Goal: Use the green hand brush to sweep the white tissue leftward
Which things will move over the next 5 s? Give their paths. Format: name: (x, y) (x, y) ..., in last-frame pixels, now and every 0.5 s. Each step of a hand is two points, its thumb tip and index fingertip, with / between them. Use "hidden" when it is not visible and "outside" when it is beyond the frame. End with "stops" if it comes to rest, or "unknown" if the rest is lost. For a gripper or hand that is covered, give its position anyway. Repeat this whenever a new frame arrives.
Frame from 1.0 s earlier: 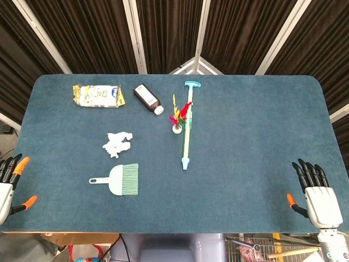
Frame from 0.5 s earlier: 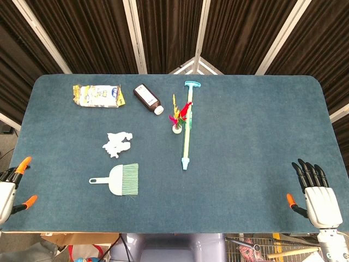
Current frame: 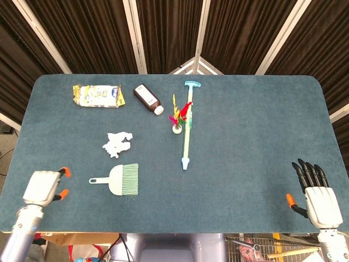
green hand brush: (118, 180) (118, 180) (118, 178) (119, 168) (128, 145) (109, 142) (63, 124) (129, 138) (110, 139) (68, 127) (77, 156)
crumpled white tissue piece: (111, 148) (111, 148) (111, 148) (111, 148) (111, 148) (102, 143) (77, 135) (77, 135) hidden (77, 135) (77, 135)
crumpled white tissue piece: (119, 137) (119, 137) (119, 137) (119, 137) (119, 137) (119, 137) (119, 137) (119, 137) hidden (91, 118) (91, 118)
small white tissue wad: (124, 146) (124, 146) (124, 146) (124, 146) hidden hidden (119, 150) (119, 150) hidden (80, 148) (80, 148)
left robot hand: (68, 191)/(69, 176) (95, 186)/(97, 176) (100, 182)/(102, 174) (101, 167)/(103, 160) (111, 144)/(113, 137) (93, 142)/(94, 135) (43, 127)/(43, 121) (111, 137)/(113, 130) (94, 139)/(95, 133) (47, 132)/(47, 124) (56, 160)/(56, 152)

